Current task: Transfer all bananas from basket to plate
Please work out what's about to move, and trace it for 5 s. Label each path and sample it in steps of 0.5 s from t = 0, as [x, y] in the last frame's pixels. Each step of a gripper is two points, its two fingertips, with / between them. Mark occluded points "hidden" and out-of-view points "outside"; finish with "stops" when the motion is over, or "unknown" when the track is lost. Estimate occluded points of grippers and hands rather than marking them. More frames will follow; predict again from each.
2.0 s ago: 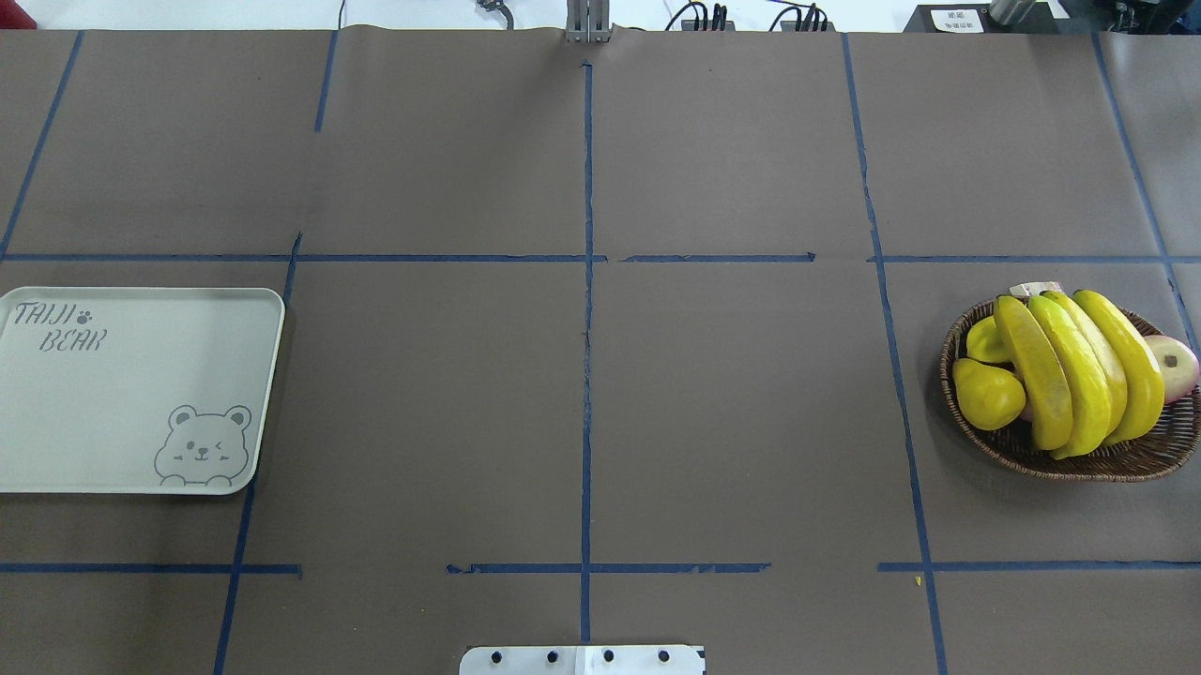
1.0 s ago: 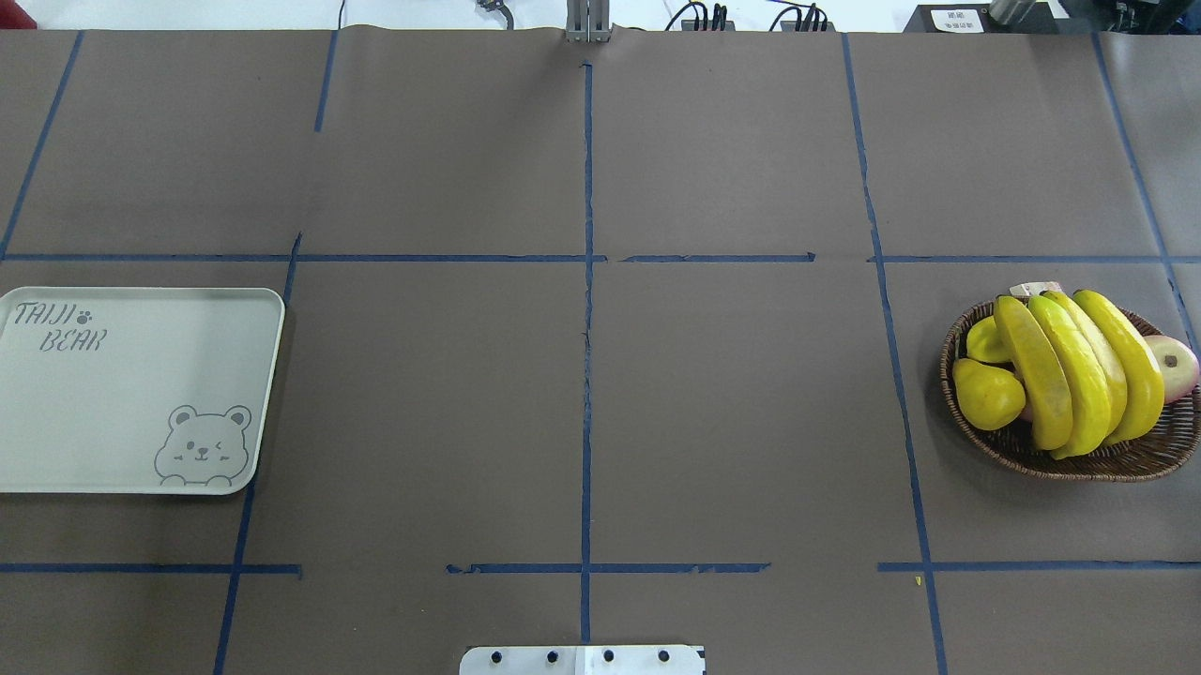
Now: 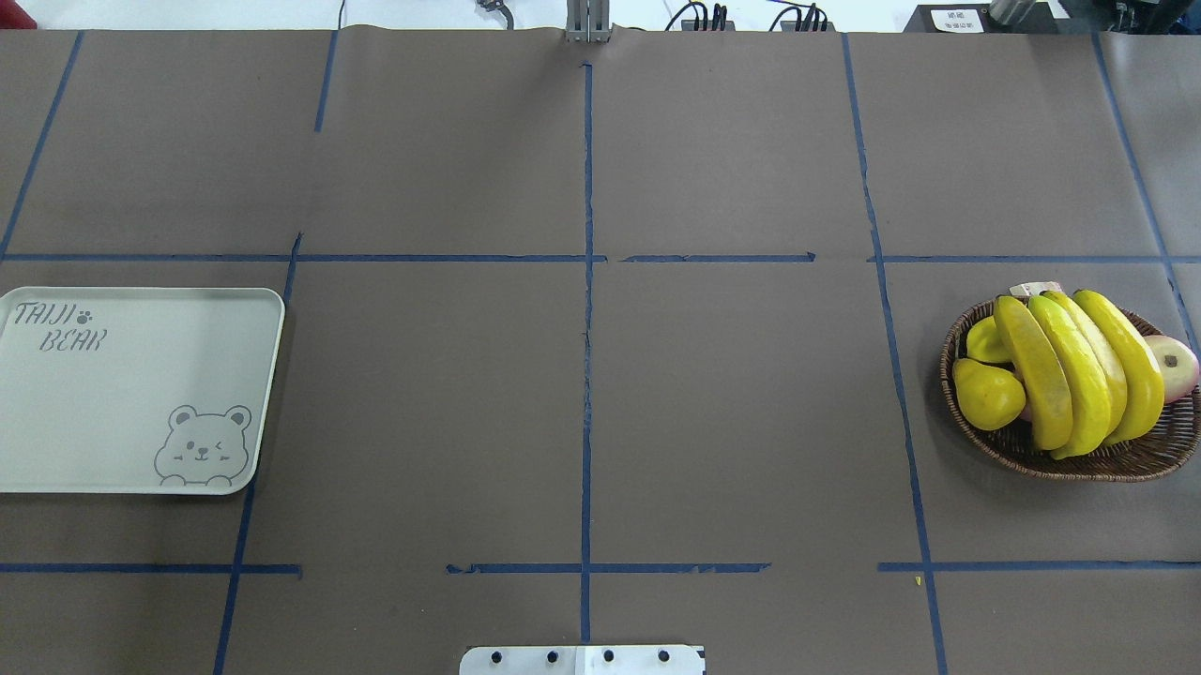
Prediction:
robot's right gripper: outside outside [1161, 200]/outside [1056, 266]/[1136, 258] [1021, 341]/[1096, 327] [1010, 369]/[1074, 351] [1019, 377]/[1072, 359] [1020, 383]/[1065, 368] stops

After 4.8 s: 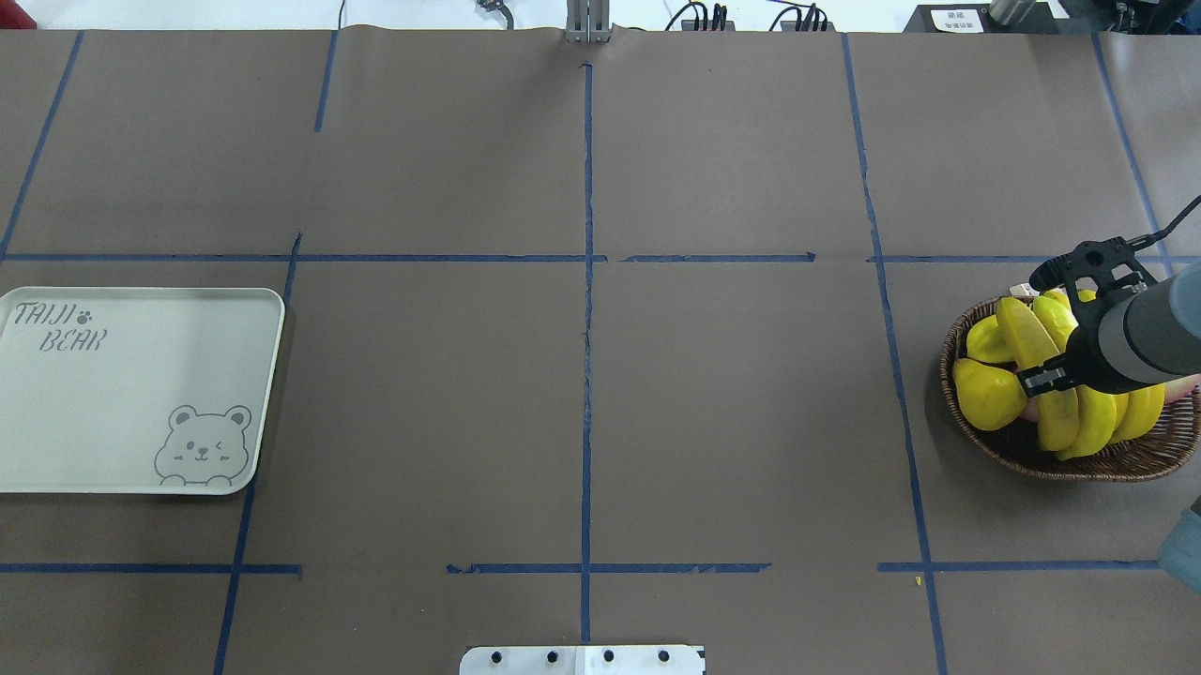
dull yellow banana: [1042, 371] [1069, 358] [1078, 332] [942, 318] [769, 337] [625, 371] [595, 376] [578, 376] [567, 377] stops
robot's left gripper: outside outside outside outside outside [197, 208]/[244, 178] [416, 237]/[453, 173] [519, 322]/[565, 261] [556, 365]/[605, 309] [564, 376]/[613, 325] [581, 360]/[610, 329]
robot's right gripper: [1027, 386]/[1060, 375] [1036, 377]/[1069, 366] [1090, 341]/[1124, 329] [950, 310]/[983, 304] [726, 334]/[760, 335] [608, 379]/[642, 383] [580, 387]/[614, 390] [561, 384]/[596, 387] [550, 384]/[585, 387] stops

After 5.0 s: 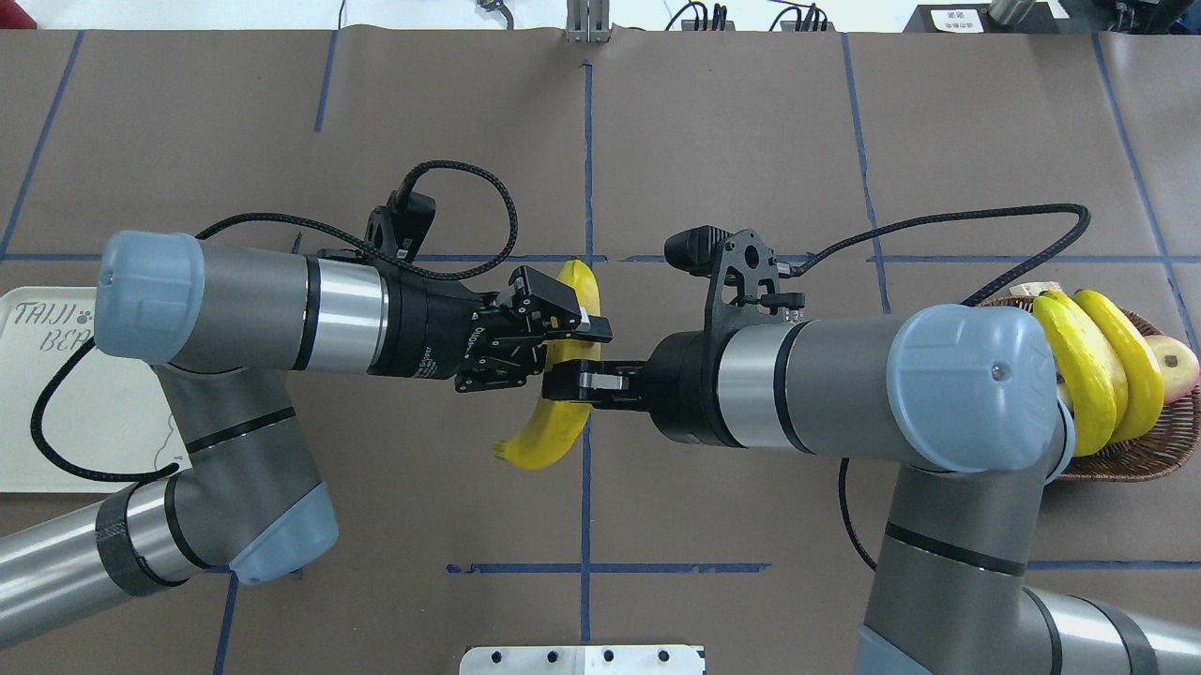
dull yellow banana: [565, 369] [583, 383] [565, 372] [490, 357] [316, 353] [122, 364] [30, 357] [12, 359] [24, 367] stops
robot's left gripper: [581, 360]/[610, 329] [582, 354]/[604, 331] [578, 346]/[596, 328] [507, 316]/[526, 298] [316, 324]/[339, 313] [105, 340]/[130, 334] [33, 330]/[59, 324] [18, 338]/[44, 333] outside/[57, 328] [13, 308]/[84, 296] [54, 273]/[123, 254]
robot's right gripper: [546, 386]/[581, 389] [536, 393]/[593, 398] [528, 390]/[609, 397] [532, 384]/[614, 392] [556, 355]/[636, 366] [586, 333]/[664, 347] [650, 320]/[724, 334] [661, 314]/[733, 329] [671, 314]/[742, 329] [790, 291]/[860, 304] [954, 312]/[1027, 313]

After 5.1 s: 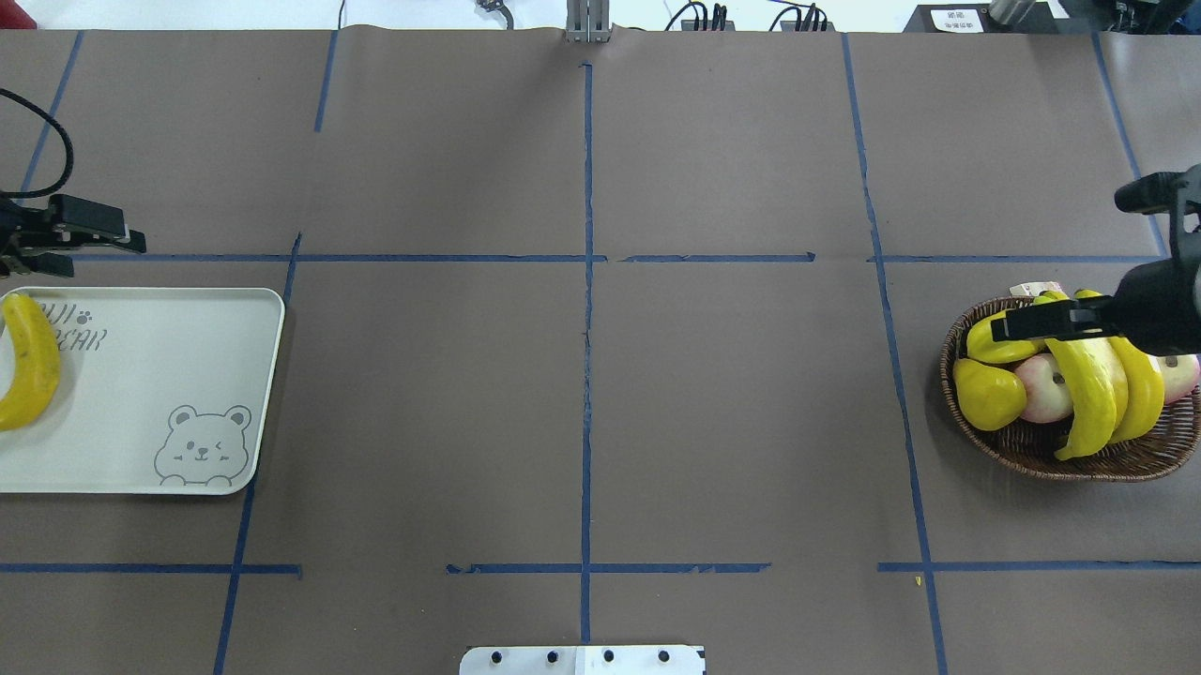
bright yellow banana: [1083, 375] [1083, 375] [1083, 375] [1083, 375] [1083, 375] [1082, 376] [1081, 377] [1098, 368] [1000, 356] [817, 343] [639, 330]
robot's left gripper: [73, 269]/[141, 248] [164, 295]/[230, 273] [174, 298]/[239, 277] [174, 299]/[239, 277] [173, 299]/[239, 277] [173, 299]/[238, 278] [172, 300]/[237, 278] [174, 299]/[239, 278] [182, 298]/[247, 277] [268, 284]/[330, 256] [395, 281]/[456, 236]
robot's right gripper: [989, 329]/[1062, 326] [1063, 378]/[1131, 371] [1069, 388]/[1135, 381] [1066, 392]/[1130, 385] [1059, 399]/[1122, 392] [1062, 400]/[1114, 395] [1072, 403]/[1098, 400] [1087, 395]/[1112, 394] [1085, 350]/[1104, 350] [842, 305]/[863, 307] [631, 357]/[658, 358]

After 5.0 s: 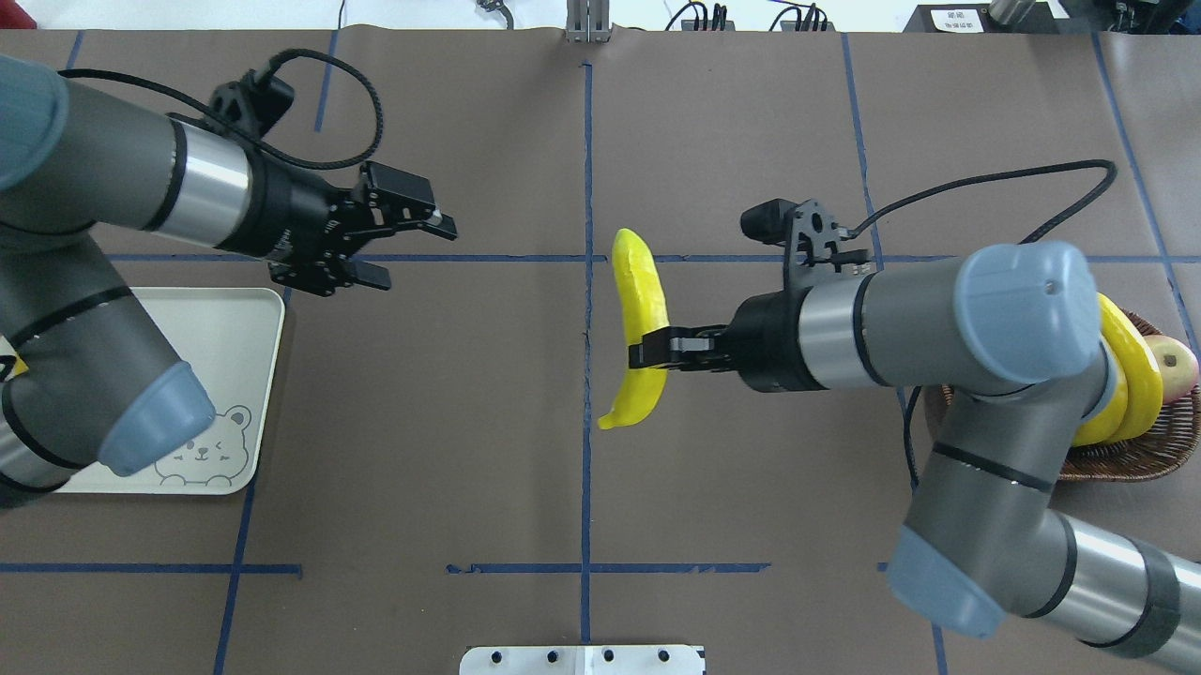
bright yellow banana: [640, 330] [603, 339] [566, 348] [555, 360] [553, 362] [506, 353] [413, 343] [219, 355] [65, 349] [47, 349] [54, 355]
robot's left gripper: [391, 279]/[451, 235] [510, 340]/[573, 295] [527, 342]/[590, 299] [536, 339]/[588, 304] [555, 331]/[580, 314] [543, 329]/[567, 312] [409, 315]/[435, 302] [211, 334]/[239, 326] [71, 319]/[102, 314] [46, 321]/[78, 316] [48, 325]/[80, 319]
robot's right gripper: [635, 356]/[662, 357] [553, 372]/[584, 373] [542, 378]/[574, 378] [543, 382]/[574, 382] [536, 384]/[578, 385] [528, 378]/[608, 381] [577, 359]/[658, 366] [629, 326]/[711, 338] [691, 327]/[771, 338] [743, 339]/[821, 343] [746, 337]/[824, 341]

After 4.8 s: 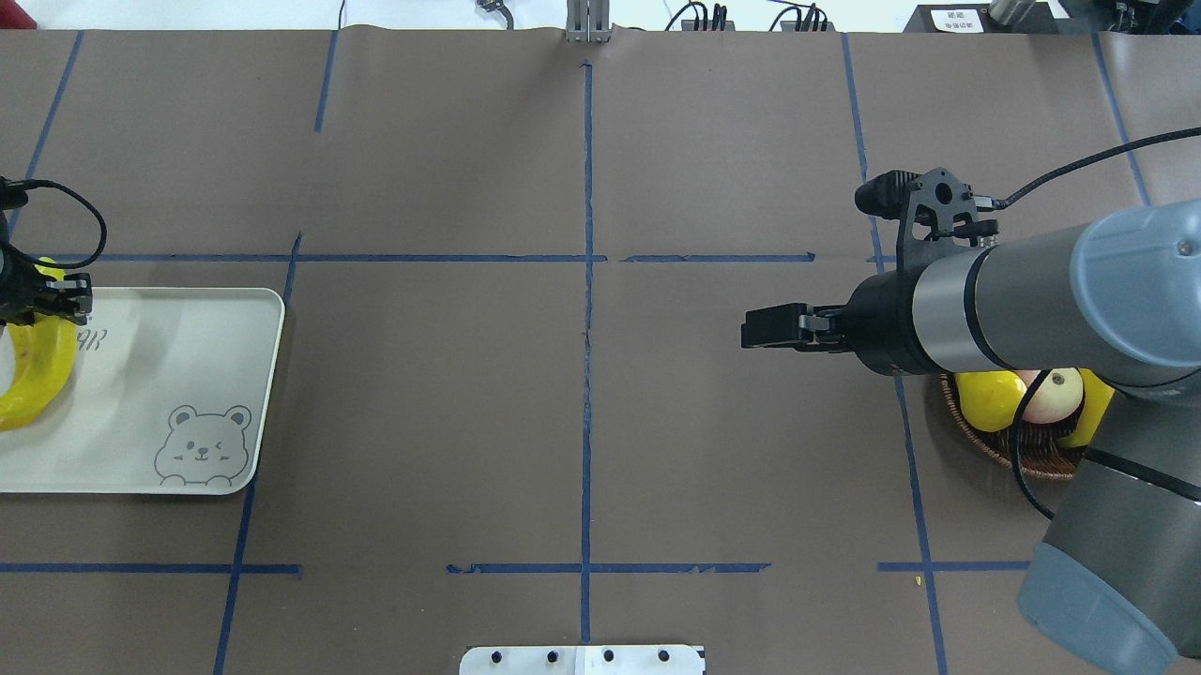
bright yellow banana: [47, 351] [68, 365] stops
robot's left gripper: [47, 323]/[79, 318] [42, 328]/[85, 321] [32, 321]/[113, 309] [130, 283]/[205, 266] [300, 296]/[370, 267] [347, 308]/[416, 276] [362, 314]/[431, 281] stops
robot's right gripper: [745, 337]/[824, 342] [746, 336]/[825, 341] [767, 331]/[846, 336] [902, 333]/[979, 326] [1080, 327]/[1155, 309] [1175, 324]/outside [1163, 370]/outside [1152, 400]/outside [1139, 405]/[1179, 395] [1133, 399]/[1168, 390] [1125, 391]/[1161, 381]

